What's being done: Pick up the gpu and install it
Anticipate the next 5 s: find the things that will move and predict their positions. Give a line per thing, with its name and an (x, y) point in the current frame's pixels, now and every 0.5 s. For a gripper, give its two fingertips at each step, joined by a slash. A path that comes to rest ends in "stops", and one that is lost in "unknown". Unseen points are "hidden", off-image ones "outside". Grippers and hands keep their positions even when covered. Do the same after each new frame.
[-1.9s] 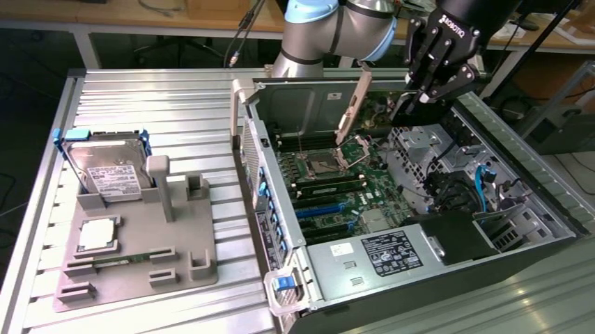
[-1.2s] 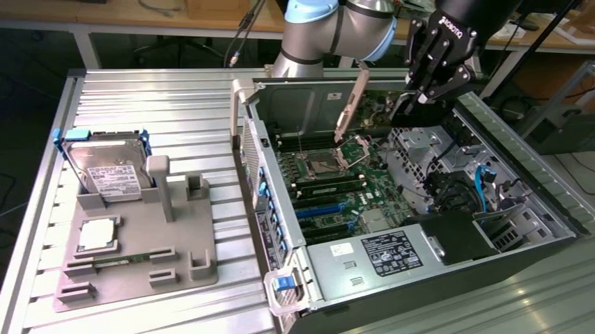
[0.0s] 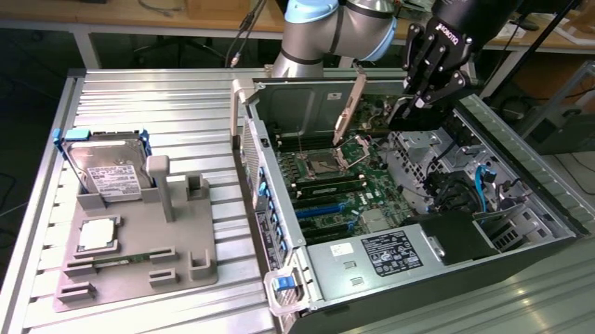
graphics card with black fan: (394, 112) (394, 112) (393, 114) (392, 116) (392, 118) (391, 120) (390, 121) (390, 123) (388, 125) stops
gripper: (403, 106)/(409, 115) (403, 106)/(409, 115) (403, 107)/(408, 115) (402, 110)/(407, 118) (401, 112)/(406, 120) (400, 114)/(405, 122) (399, 116)/(404, 124) (398, 118)/(403, 126) (397, 119)/(402, 128) stops

